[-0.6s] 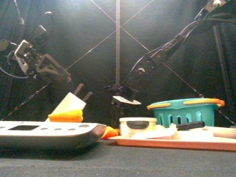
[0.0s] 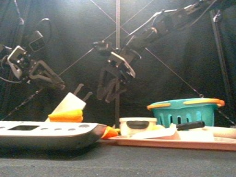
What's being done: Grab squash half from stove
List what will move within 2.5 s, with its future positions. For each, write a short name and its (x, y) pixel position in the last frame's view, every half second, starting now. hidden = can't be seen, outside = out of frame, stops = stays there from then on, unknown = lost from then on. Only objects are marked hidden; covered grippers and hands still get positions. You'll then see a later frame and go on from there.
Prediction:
robot's left gripper: (54, 77) (49, 83) stops
robot's right gripper: (110, 94) (94, 74) (78, 88) (75, 98) (75, 103) (76, 104)

